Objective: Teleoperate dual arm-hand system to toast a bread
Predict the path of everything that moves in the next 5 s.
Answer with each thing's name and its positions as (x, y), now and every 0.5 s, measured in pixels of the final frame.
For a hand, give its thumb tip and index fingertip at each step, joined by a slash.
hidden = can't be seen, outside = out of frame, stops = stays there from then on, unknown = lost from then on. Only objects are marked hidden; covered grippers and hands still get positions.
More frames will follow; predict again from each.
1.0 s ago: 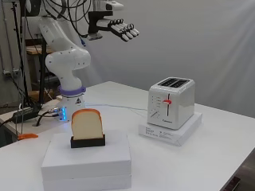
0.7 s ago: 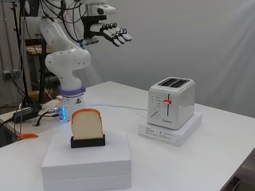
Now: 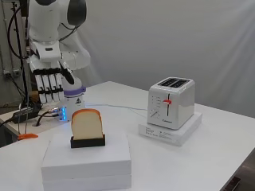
slice of bread: (87, 127) (87, 127) (87, 127) (86, 126) (112, 108) (167, 73) (176, 74) (175, 78) (176, 78) (177, 79) (177, 81)
five-fingered robot hand: (73, 83)/(62, 100) (93, 93)/(96, 112) (98, 104)/(102, 123) (92, 107)/(96, 122) (107, 98)/(115, 106) (158, 66)/(178, 70) (170, 64)/(190, 70) (168, 70)/(187, 76) (168, 68)/(191, 72) (170, 72)/(193, 76) (173, 81)/(192, 86)

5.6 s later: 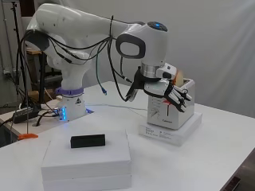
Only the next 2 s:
slice of bread: (178, 83) (178, 84) (179, 88) (179, 92) (179, 92)
red toaster lever: (167, 102) hidden hidden (170, 114) (171, 113)
five-fingered robot hand: (176, 92)/(191, 99) (176, 103)/(193, 110) (173, 117)/(187, 127) (167, 107)/(181, 115) (162, 56)/(179, 55)

